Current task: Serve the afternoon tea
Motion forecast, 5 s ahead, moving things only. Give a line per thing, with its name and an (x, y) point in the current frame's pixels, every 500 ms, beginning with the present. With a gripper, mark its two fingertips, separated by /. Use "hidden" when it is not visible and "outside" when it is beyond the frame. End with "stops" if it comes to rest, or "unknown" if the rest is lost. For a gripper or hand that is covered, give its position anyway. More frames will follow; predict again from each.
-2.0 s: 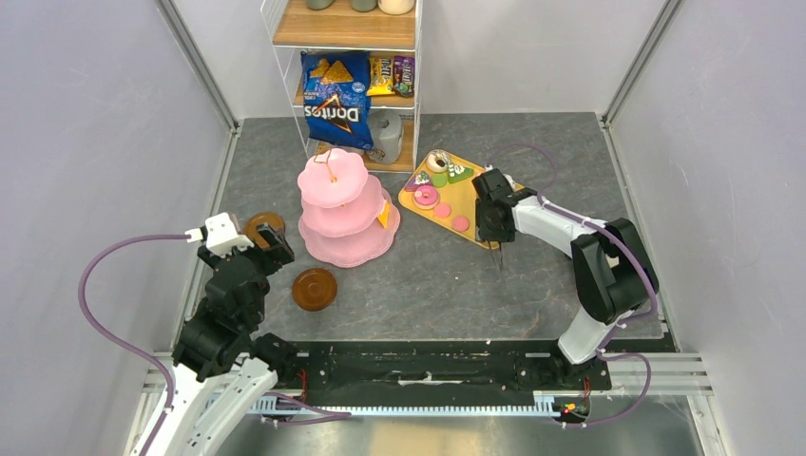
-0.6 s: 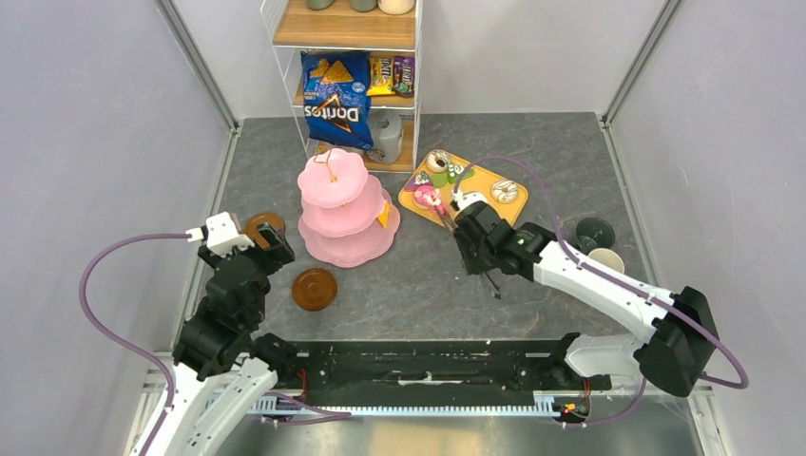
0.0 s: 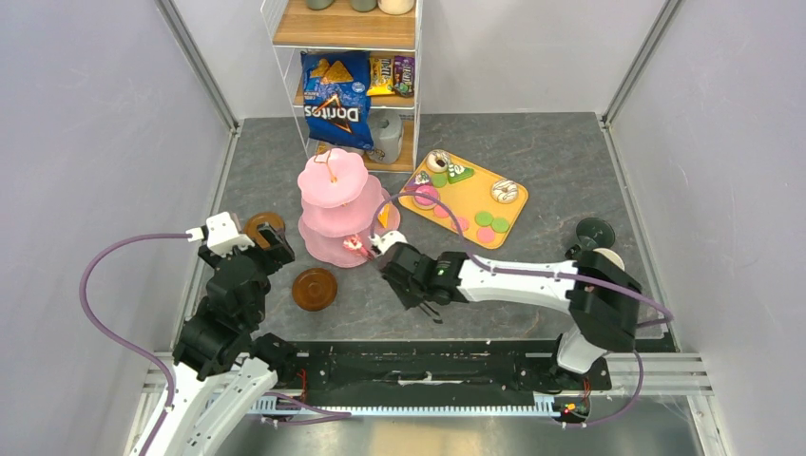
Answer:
metal tongs: (399, 283) (373, 276) (365, 264) (364, 257) (364, 254) (365, 255) (378, 261) (414, 266) (457, 238) (502, 199) (492, 186)
robot's right gripper: (402, 296)/(408, 292) (368, 285)/(374, 280) (363, 275)/(369, 271) (363, 265)/(369, 262) (360, 266)/(368, 261) (361, 266)/(372, 260) (372, 275)/(383, 268) (406, 286)/(417, 278) (473, 236)/(486, 234) (492, 207)/(504, 207) (481, 193)/(492, 193)

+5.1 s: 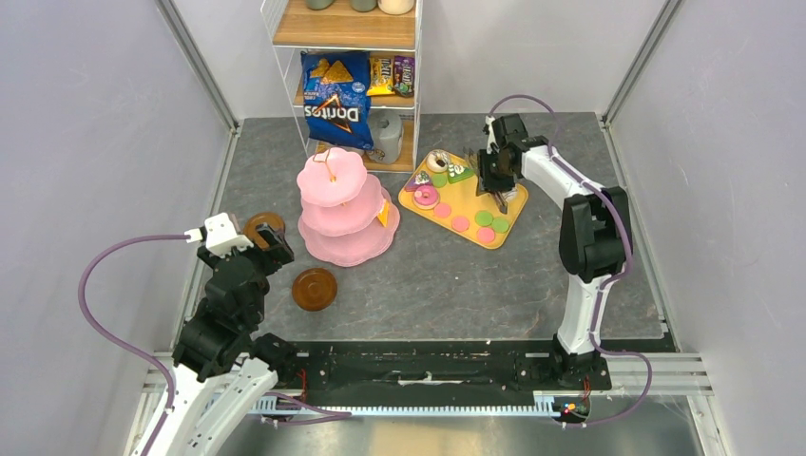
metal tongs: (489, 183) (486, 198) (488, 195) (491, 187) (487, 196) (488, 201) (495, 204) (490, 207) stops
robot's right gripper: (479, 193)/(489, 193) (479, 214)/(489, 214) (482, 210)/(492, 211) (482, 199)/(491, 200) (477, 211)/(486, 212) (478, 216)/(486, 217) (488, 219)/(501, 219) (483, 225)/(499, 222) (479, 226)/(494, 221) (482, 225)/(491, 221) (484, 217)/(493, 214)

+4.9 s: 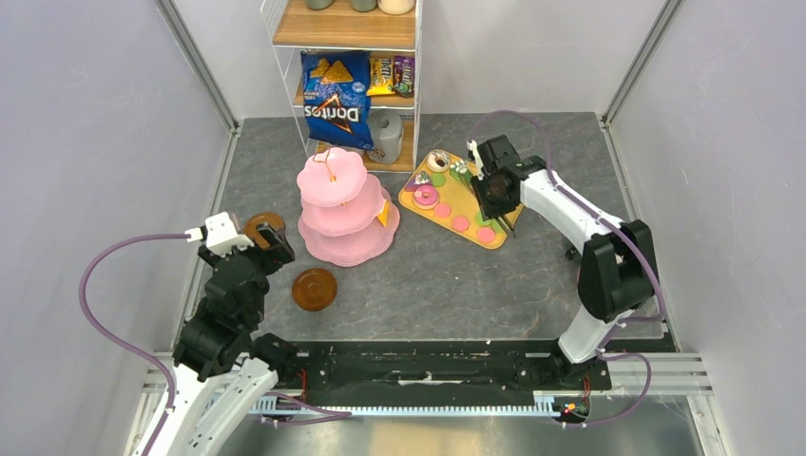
metal tongs: (487, 204) (469, 223) (439, 260) (397, 267) (375, 270) (374, 268) (391, 266) (448, 242) (445, 224) (445, 216) (469, 215)
green cake slice: (461, 173) (432, 188) (394, 231) (352, 241) (333, 247) stops
robot's right gripper: (485, 218)/(494, 215) (469, 237)/(477, 232) (440, 274)/(447, 268) (397, 286)/(403, 279) (380, 281)/(386, 274) (380, 284)/(389, 274) (390, 279)/(401, 267) (440, 260)/(453, 251) (441, 242)/(452, 236) (439, 236)/(449, 231) (474, 233)/(486, 229)

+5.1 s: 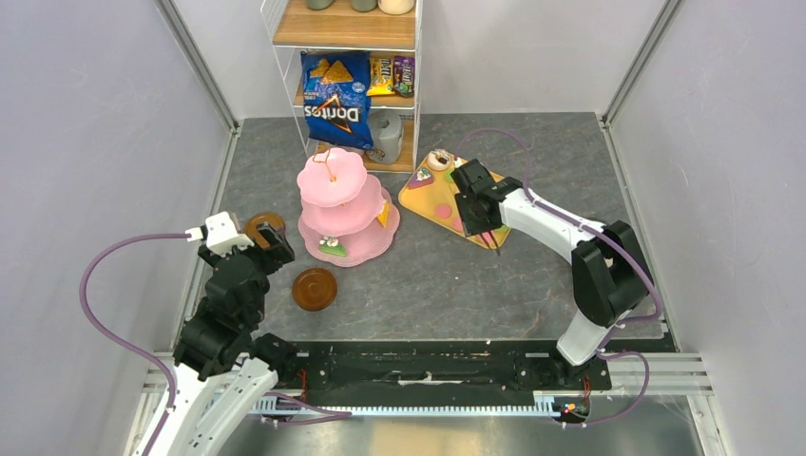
metal tongs: (476, 215) (436, 197) (426, 201) (438, 204) (450, 207) (463, 209) (463, 209) (462, 208) (467, 203) (460, 234) (433, 263)
purple cake slice: (421, 179) (421, 179) hidden hidden hidden (436, 178) (434, 177) (433, 176) (436, 163) (422, 191) (388, 225)
robot's right gripper: (472, 232)/(484, 228) (433, 211)/(444, 208) (423, 218)/(433, 215) (442, 223)/(454, 220) (459, 224)/(473, 219) (461, 222)/(476, 216) (463, 225)/(477, 219) (462, 226)/(471, 222) (466, 216)/(474, 214) (464, 253)/(471, 250) (436, 281)/(442, 277)

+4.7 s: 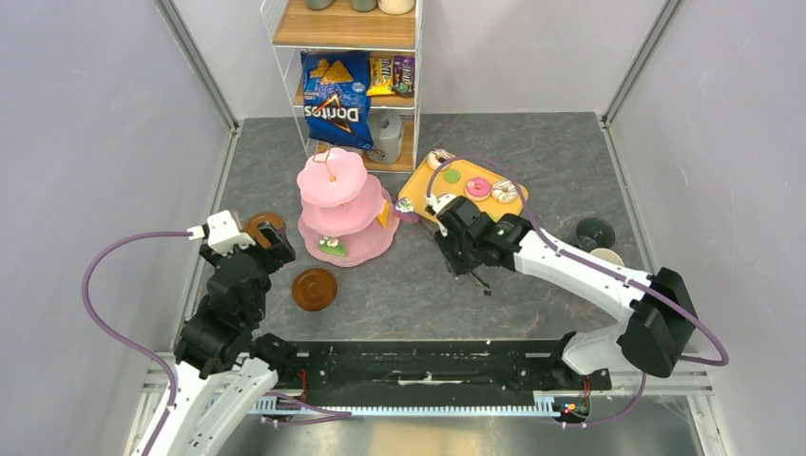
metal tongs: (448, 252) (418, 273) (405, 270) (423, 260) (441, 250) (479, 232) (521, 214) (519, 212) (514, 215) (511, 213) (508, 211)
purple cake slice: (405, 210) (373, 239) (363, 238) stops
white drizzled donut: (505, 191) (505, 191) (505, 191) (505, 191) (505, 191) (505, 191) (505, 191) (505, 191) (503, 190) (496, 187) (489, 184)
robot's right gripper: (450, 267)/(457, 264) (422, 287)/(428, 283) (409, 282)/(415, 277) (406, 284)/(417, 275) (418, 270)/(432, 260) (475, 242)/(493, 237) (510, 225)/(528, 229) (508, 224)/(524, 230) (504, 228)/(516, 233) (511, 224)/(521, 228) (511, 223)/(521, 226)

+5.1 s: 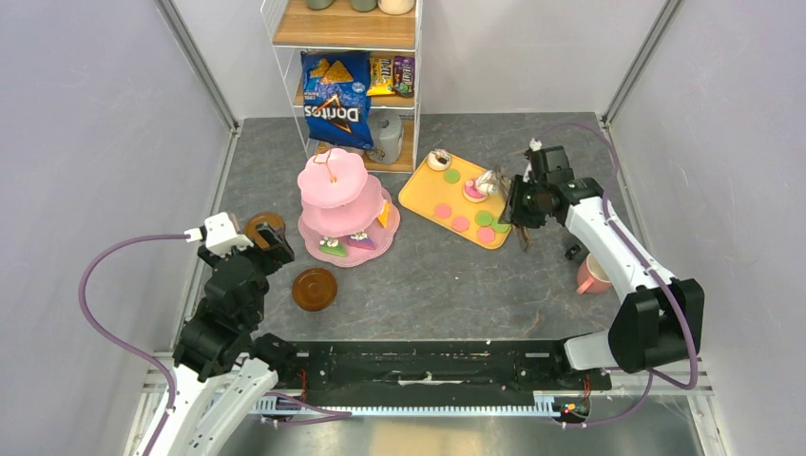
metal tongs: (508, 210) (450, 199) (404, 206) (387, 205) (379, 208) (385, 207) (425, 197) (484, 197) (500, 201) (498, 206) (496, 210)
white drizzled donut: (487, 183) (417, 165) (370, 184) hidden hidden hidden hidden hidden hidden hidden hidden
robot's right gripper: (501, 221)/(510, 223) (442, 209)/(452, 208) (399, 216)/(408, 214) (378, 216)/(387, 214) (370, 220)/(380, 218) (376, 216)/(390, 212) (412, 206)/(428, 202) (485, 205)/(501, 207) (494, 217)/(510, 221) (489, 222)/(504, 227) (485, 224)/(498, 228)

